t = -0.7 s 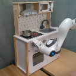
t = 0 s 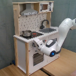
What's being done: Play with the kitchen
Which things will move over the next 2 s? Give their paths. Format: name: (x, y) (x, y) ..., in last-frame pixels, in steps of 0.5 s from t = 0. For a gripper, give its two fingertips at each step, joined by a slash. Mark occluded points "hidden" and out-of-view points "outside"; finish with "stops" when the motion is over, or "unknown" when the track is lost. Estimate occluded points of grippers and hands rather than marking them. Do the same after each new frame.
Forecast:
gripper: (34, 44)/(34, 44) (33, 43)/(34, 46) (32, 43)/(35, 48) (35, 45)/(37, 50) (38, 46)/(40, 51)

